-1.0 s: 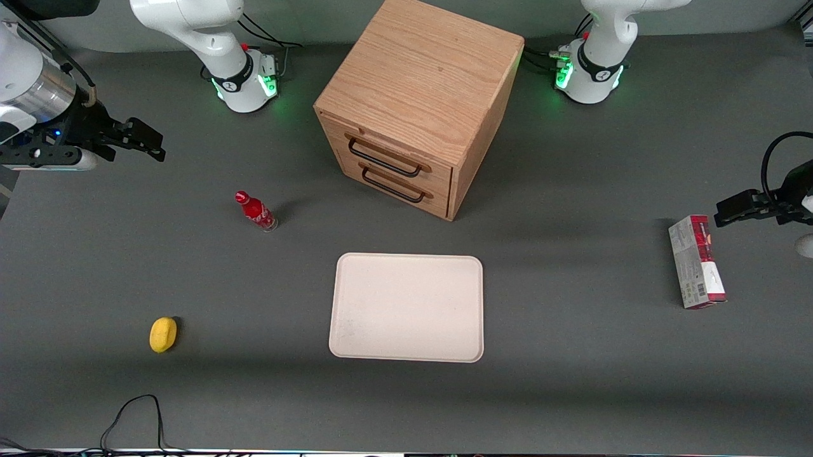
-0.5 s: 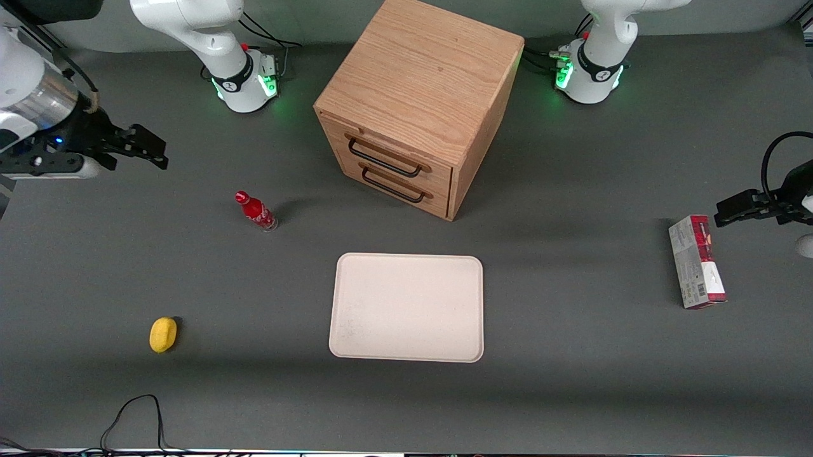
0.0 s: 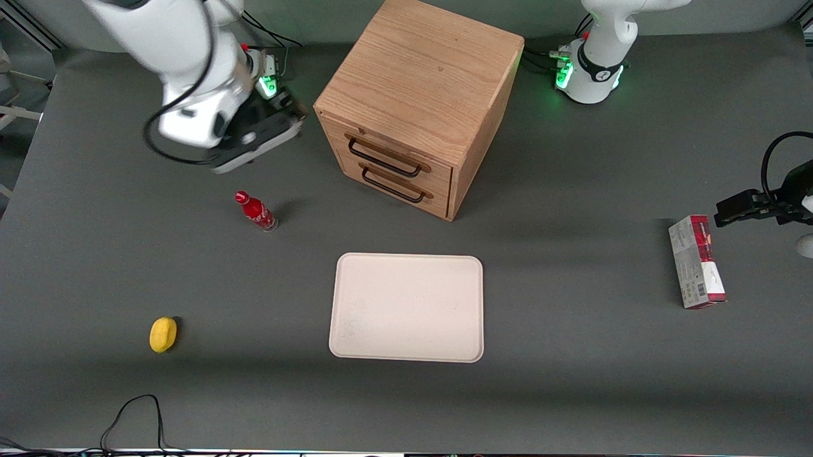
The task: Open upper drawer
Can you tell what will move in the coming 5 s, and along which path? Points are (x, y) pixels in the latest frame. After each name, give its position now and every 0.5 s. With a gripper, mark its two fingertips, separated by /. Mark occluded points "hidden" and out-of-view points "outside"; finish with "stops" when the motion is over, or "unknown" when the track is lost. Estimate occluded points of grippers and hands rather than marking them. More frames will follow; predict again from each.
upper wooden drawer with black handle: (413, 104) (413, 104) (413, 104) (413, 104) (411, 108) (396, 135) (369, 183) (365, 191) (360, 198) stops
gripper: (254, 157)/(298, 132) (330, 143)/(356, 104) (354, 180)/(371, 141) (365, 188)/(381, 151) (366, 199)/(381, 163) (341, 232)/(356, 195) (304, 280)/(320, 242) (293, 297)/(312, 258) (234, 289)/(261, 249) (137, 205)/(185, 188) (114, 152)/(162, 143)

